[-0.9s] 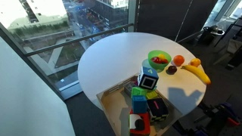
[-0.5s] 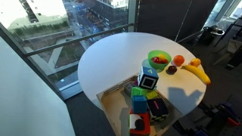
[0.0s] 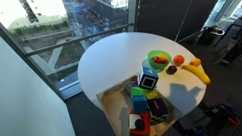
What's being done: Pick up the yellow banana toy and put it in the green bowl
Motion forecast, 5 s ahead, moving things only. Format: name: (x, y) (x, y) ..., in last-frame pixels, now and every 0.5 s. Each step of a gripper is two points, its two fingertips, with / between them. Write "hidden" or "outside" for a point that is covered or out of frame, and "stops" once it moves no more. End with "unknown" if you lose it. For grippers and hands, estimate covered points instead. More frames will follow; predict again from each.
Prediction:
yellow toy banana: (198, 73) (198, 73) (198, 73) (198, 73) (198, 73) (198, 73) (199, 72) (200, 71) (202, 67) (201, 58) (196, 52)
gripper: (235, 55)/(223, 66) (226, 57)/(214, 64) (218, 63)/(205, 68) (213, 66)/(200, 70) (211, 68)/(198, 71) (209, 69)/(196, 72) (205, 71)/(196, 73) (203, 71)/(198, 72) (205, 67)/(200, 69) (205, 57)/(199, 59) (199, 51)/(193, 53)

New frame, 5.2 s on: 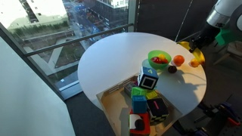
yellow toy banana: (193, 50) (185, 50) (175, 50) (168, 51) (165, 52) (164, 55) (163, 56) (162, 56) stops
gripper: (197, 50)/(191, 52) (190, 49)/(184, 51) (180, 50)/(174, 52) (173, 50)/(167, 52) (170, 52)/(164, 53) (169, 54)/(164, 56) (173, 52)/(161, 55) (175, 49)/(163, 52) (184, 47)/(170, 51) (197, 46)/(183, 52) (207, 44)/(197, 51)

